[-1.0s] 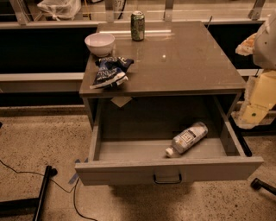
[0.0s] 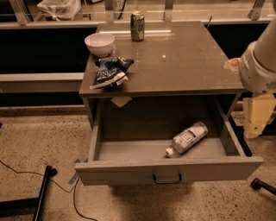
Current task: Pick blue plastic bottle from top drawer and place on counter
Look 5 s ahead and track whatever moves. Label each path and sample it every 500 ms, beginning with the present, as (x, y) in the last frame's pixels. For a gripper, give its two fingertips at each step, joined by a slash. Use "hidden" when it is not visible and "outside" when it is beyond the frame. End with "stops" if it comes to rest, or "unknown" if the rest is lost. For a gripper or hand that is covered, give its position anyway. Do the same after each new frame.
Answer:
clear plastic bottle with white cap: (188, 139) (188, 139) (188, 139) (188, 139) (188, 139) (188, 138) (188, 137) (189, 135) (192, 129) (202, 118) (201, 97)
robot gripper with yellow fingers: (225, 66)/(249, 136) (216, 66)/(245, 134) (206, 83)/(240, 140) (193, 104)/(232, 149) (181, 116)/(223, 154) (176, 122)/(215, 153) (178, 126)/(207, 149) (180, 129)/(198, 145) (183, 123)/(197, 139) (193, 111)/(207, 129) (194, 89)/(207, 107)

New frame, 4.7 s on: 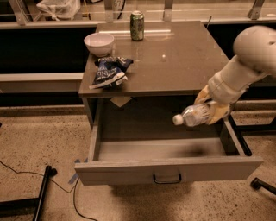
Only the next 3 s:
clear plastic bottle with white cap: (204, 113) (200, 88) (191, 75) (181, 71) (178, 70) stops
robot gripper with yellow fingers: (195, 106)/(209, 123) (194, 80)/(206, 99) (188, 68)/(196, 85) (180, 64)/(185, 81) (177, 63)/(181, 80) (176, 57)/(182, 79) (181, 43)/(190, 82)

